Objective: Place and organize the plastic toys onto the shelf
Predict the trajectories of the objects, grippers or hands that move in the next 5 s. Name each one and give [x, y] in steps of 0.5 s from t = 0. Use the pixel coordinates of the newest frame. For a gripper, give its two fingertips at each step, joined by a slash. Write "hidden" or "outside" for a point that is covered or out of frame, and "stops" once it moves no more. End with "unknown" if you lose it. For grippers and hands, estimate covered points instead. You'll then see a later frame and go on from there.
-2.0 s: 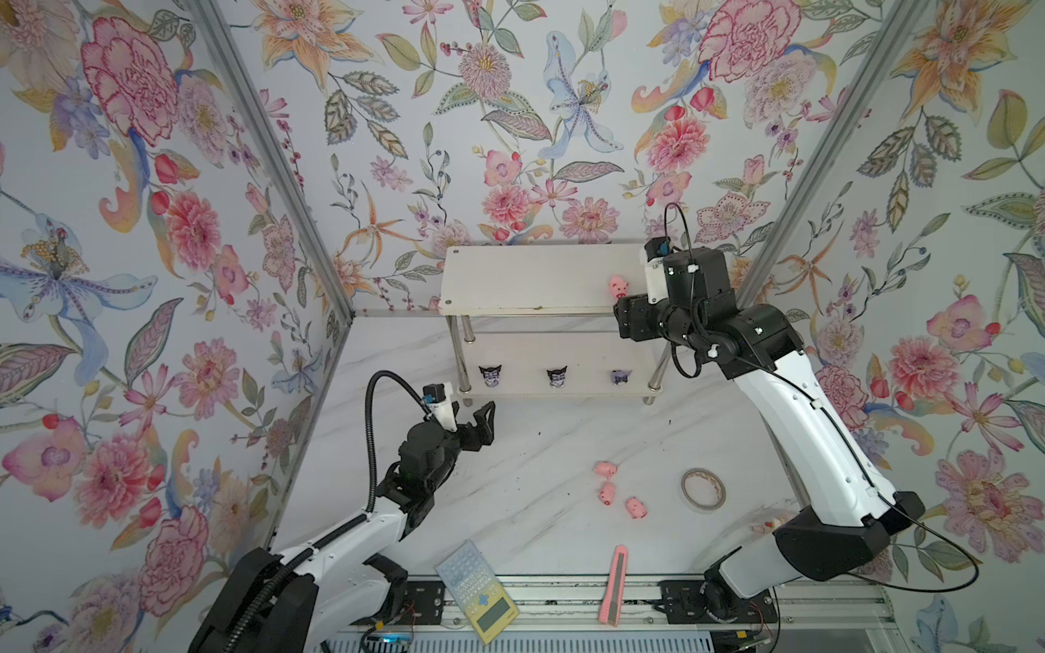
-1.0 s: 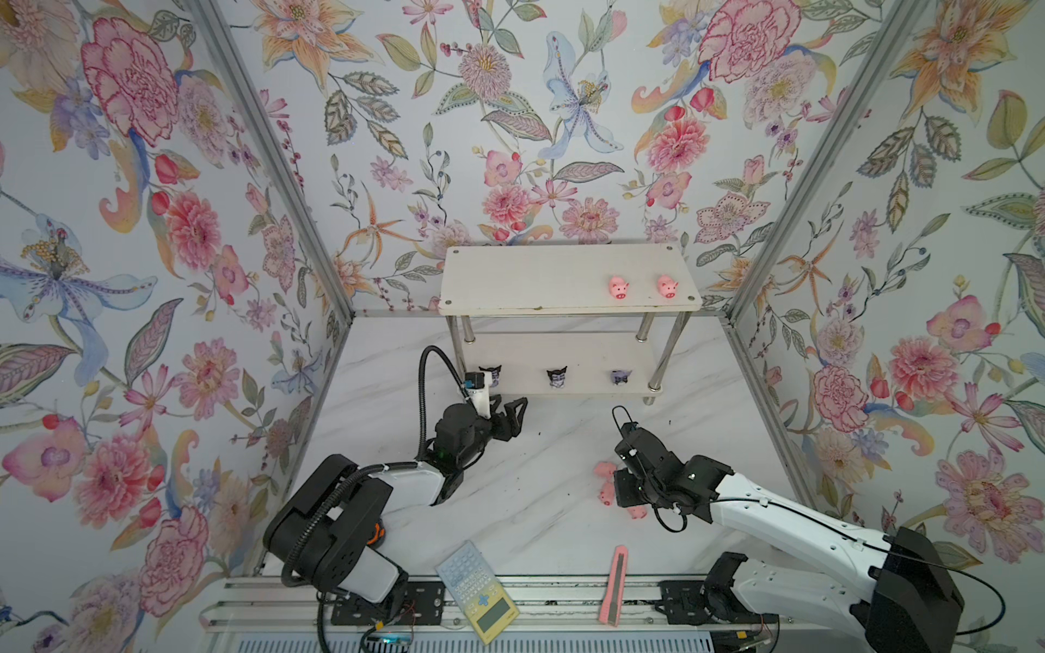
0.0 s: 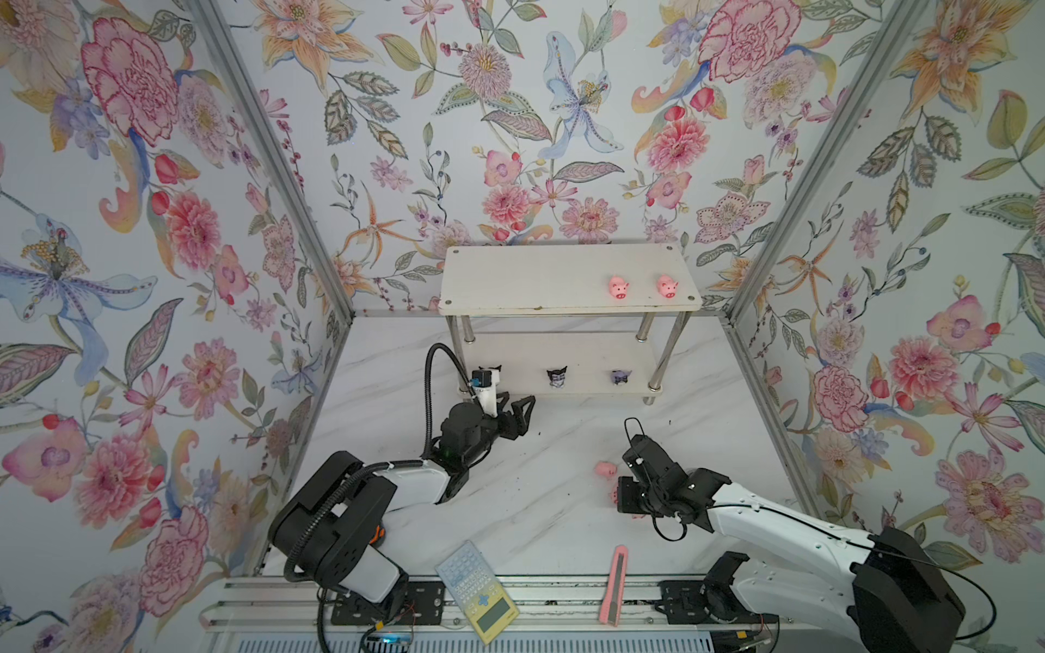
pink toy pig: [616, 495] hidden hidden hidden hidden [557, 501] [554, 502] [556, 505] [560, 508] hidden hidden
robot's right gripper: [620, 495]/[622, 496] [611, 495]/[638, 496] [618, 492]/[638, 492] [614, 491]/[619, 491] [560, 506]/[564, 505] [555, 507]/[566, 505] [578, 504]/[583, 503] [549, 495]/[549, 495] [568, 504]/[568, 504] [556, 510]/[581, 501] [556, 511]/[574, 503]

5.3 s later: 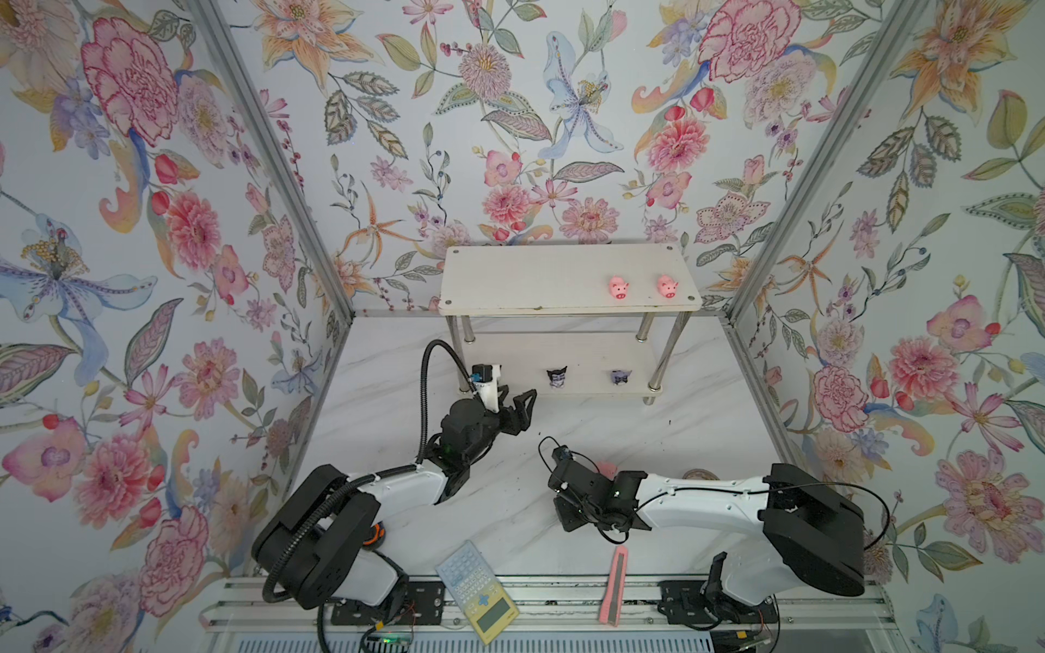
pink toy pig: hidden hidden [569, 313] [567, 297] hidden hidden [568, 289] [568, 289] hidden hidden hidden
robot's left gripper: [509, 388]/[536, 393] [491, 383]/[520, 387] [465, 395]/[496, 398] [440, 409]/[473, 410] [440, 414]/[474, 415] [440, 415]/[475, 415] [441, 412]/[478, 414] [450, 405]/[487, 408] stops
robot's right gripper: [560, 506]/[569, 502] [567, 401]/[573, 398] [560, 318]/[568, 315] [564, 299]/[573, 296] [564, 294]/[580, 289] [552, 295]/[582, 285] [543, 305]/[577, 292] [567, 325]/[600, 312] [550, 298]/[583, 289] [556, 288]/[576, 283] [552, 289]/[572, 284]

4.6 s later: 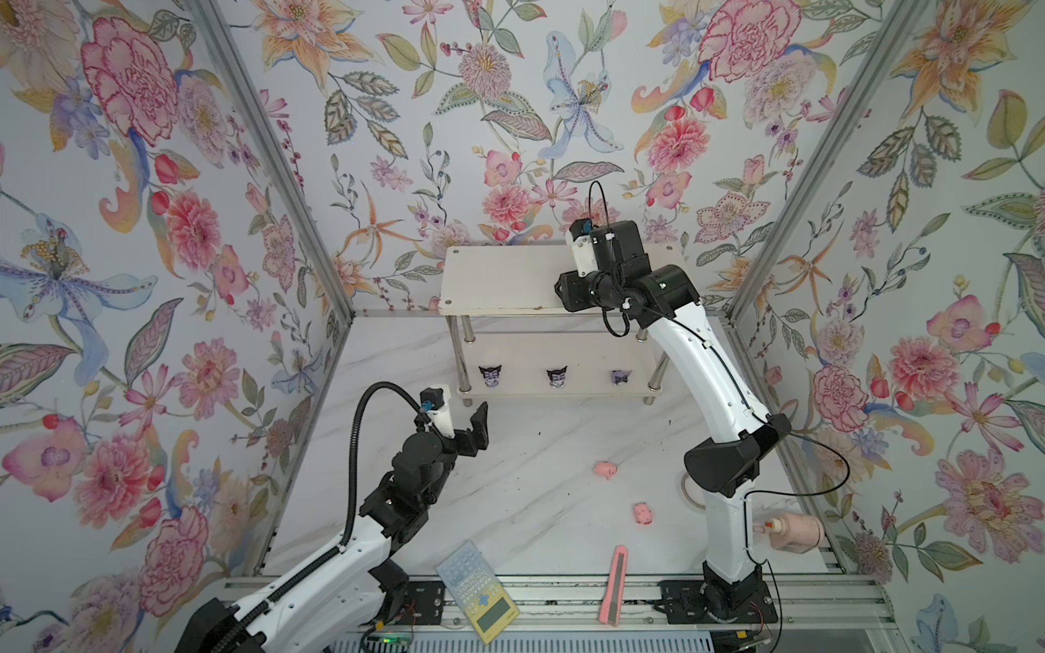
pink toy pig: [606, 469] [606, 469] [606, 469] [606, 469] [606, 469] hidden hidden hidden [551, 477] [543, 483] [555, 483]
robot's left gripper: [449, 402]/[486, 405] [451, 399]/[488, 402] [451, 396]/[489, 399] [466, 397]/[500, 402] [508, 413]/[536, 419] [513, 415]/[541, 421] [510, 413]/[539, 420] [499, 404]/[529, 411] stops
robot's right gripper: [555, 288]/[573, 284] [549, 290]/[575, 282] [552, 296]/[585, 286] [603, 385]/[633, 374] [603, 472]/[626, 467] [590, 470]/[614, 463] [575, 484]/[595, 476] [577, 478]/[586, 476] [540, 484]/[544, 483] [536, 482]/[553, 479] [555, 481]/[576, 477]

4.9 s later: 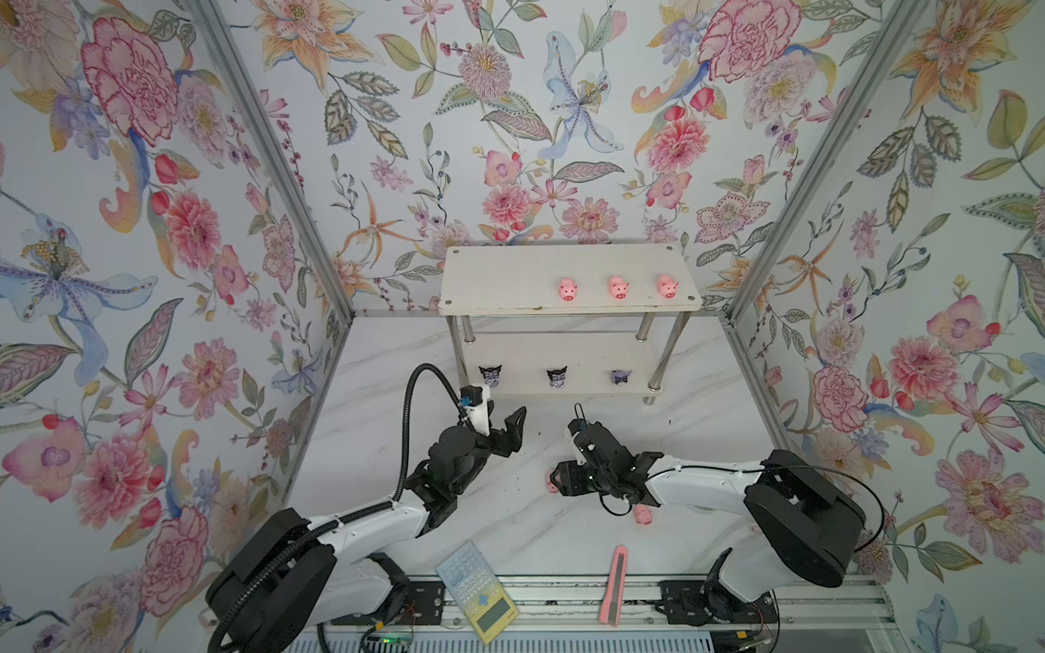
pink toy pig: [555, 483] hidden hidden hidden [531, 337] [520, 293] stops
robot's right gripper: [552, 479]/[571, 476] [547, 492]/[572, 483] [552, 490]/[567, 483] [548, 451]/[555, 447] [526, 342]/[535, 338] [515, 296]/[523, 293] [516, 296]/[526, 292] [515, 292]/[526, 288] [508, 295]/[531, 288] [498, 301]/[526, 291] [500, 304]/[529, 294]

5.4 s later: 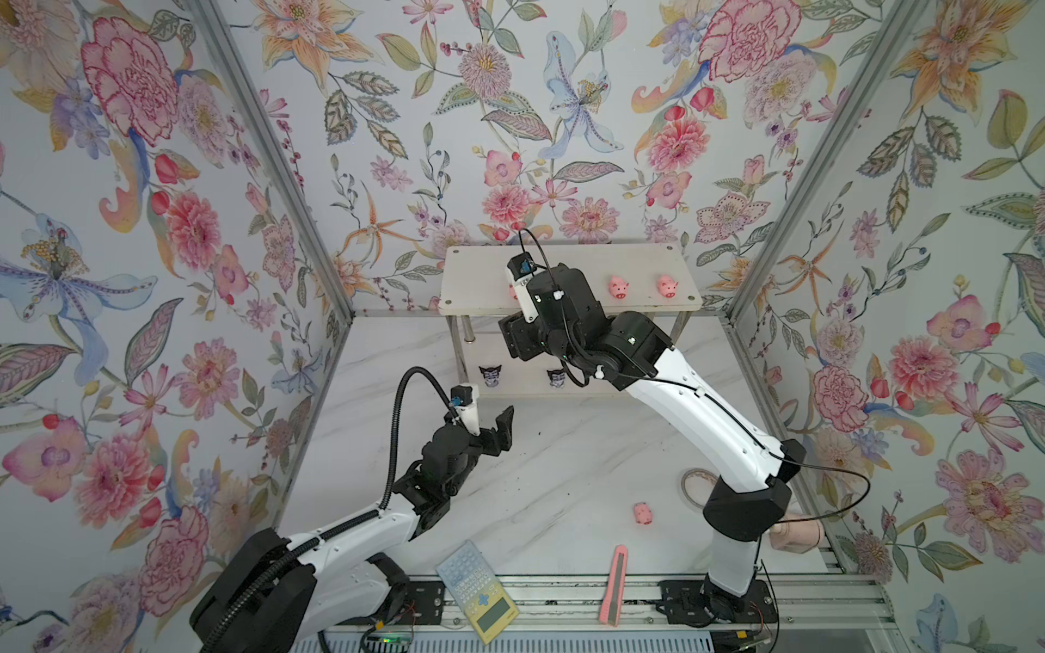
pink toy pig: [642, 513] [642, 513] hidden hidden hidden [527, 504] [555, 501] hidden hidden hidden [526, 496]
robot's left gripper: [477, 403]/[512, 408] [499, 411]/[530, 419] [535, 418]/[565, 428] [542, 415]/[572, 425] [518, 410]/[550, 418] [471, 426]/[505, 427] [477, 436]/[511, 438] [479, 436]/[512, 438] [468, 437]/[501, 437] [445, 447]/[479, 444] [450, 451]/[482, 448]
robot's right gripper: [502, 324]/[534, 308] [590, 423]/[619, 412] [630, 506]/[659, 505] [630, 515]/[640, 515] [562, 495]/[565, 494] [516, 507]/[531, 502] [553, 496]/[569, 493] [549, 496]/[549, 496] [539, 488]/[539, 488] [507, 524]/[519, 514] [531, 497]/[544, 489]

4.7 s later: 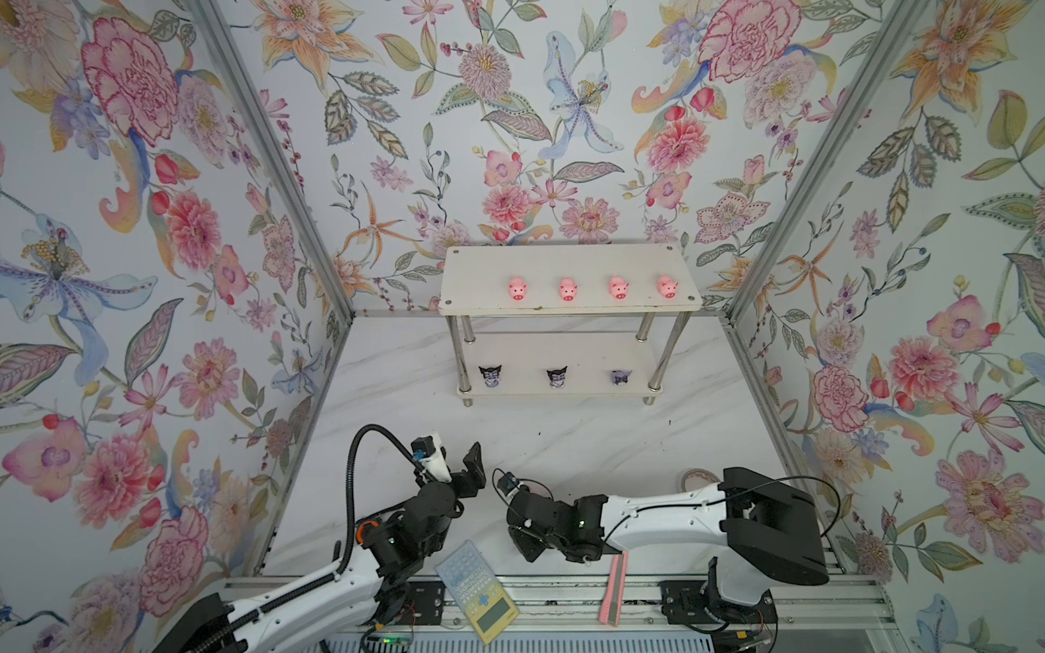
robot's left gripper: [445, 449]/[478, 445] [458, 455]/[485, 454] [463, 461]/[496, 459] [469, 461]/[504, 460] [502, 477]/[540, 481] [506, 501]/[539, 505] [509, 509]/[525, 510] [508, 454]/[521, 455] [465, 332]/[483, 332] [452, 267]/[468, 269] [460, 283]/[475, 286]
robot's right gripper: [510, 531]/[522, 520] [548, 486]/[549, 486] [529, 508]/[531, 506] [535, 510]/[536, 508] [569, 478]/[577, 475] [575, 478]/[584, 475] [577, 479]/[586, 477] [566, 482]/[574, 479] [558, 491]/[565, 488] stops

